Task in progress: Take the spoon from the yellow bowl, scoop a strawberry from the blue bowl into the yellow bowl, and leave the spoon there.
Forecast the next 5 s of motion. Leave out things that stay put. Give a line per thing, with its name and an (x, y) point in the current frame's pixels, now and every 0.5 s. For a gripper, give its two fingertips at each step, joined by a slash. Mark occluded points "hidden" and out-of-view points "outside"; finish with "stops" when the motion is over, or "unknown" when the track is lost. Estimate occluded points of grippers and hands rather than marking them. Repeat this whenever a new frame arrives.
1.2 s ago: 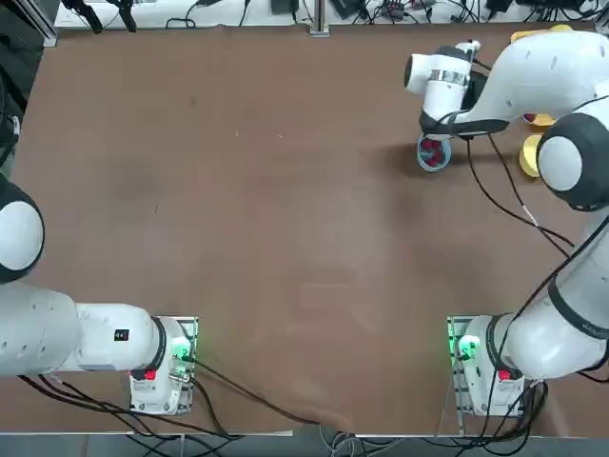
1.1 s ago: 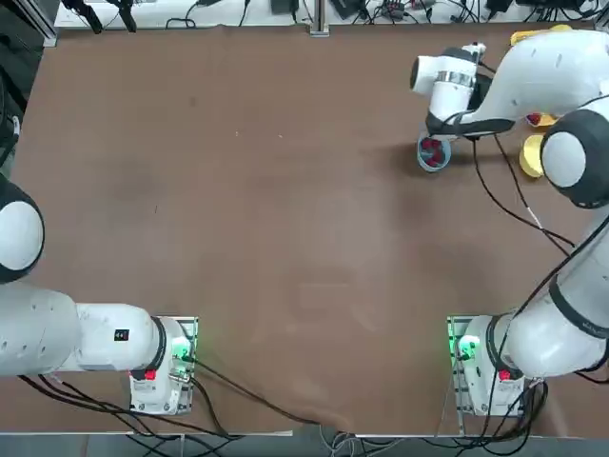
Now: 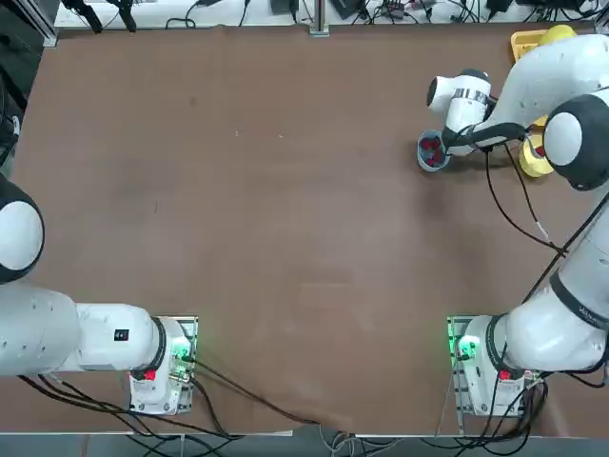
red strawberry: (540, 150) (542, 149) (533, 160) stops
right gripper: (522, 138)/(528, 133) (524, 135)/(530, 130) (525, 129)/(531, 125) (522, 131)/(528, 127) (521, 135)/(526, 130) (518, 137)/(525, 131) (507, 135)/(524, 123) (495, 117)/(524, 100) (503, 86)/(534, 71) (511, 54)/(544, 41) (521, 31)/(555, 30)

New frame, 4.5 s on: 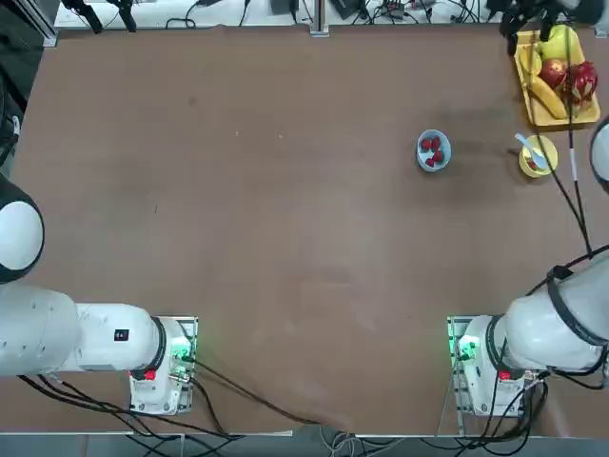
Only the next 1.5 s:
right gripper: (511, 54)/(544, 41) (521, 31)/(555, 30) (523, 23)/(556, 21) (513, 20)/(547, 18)

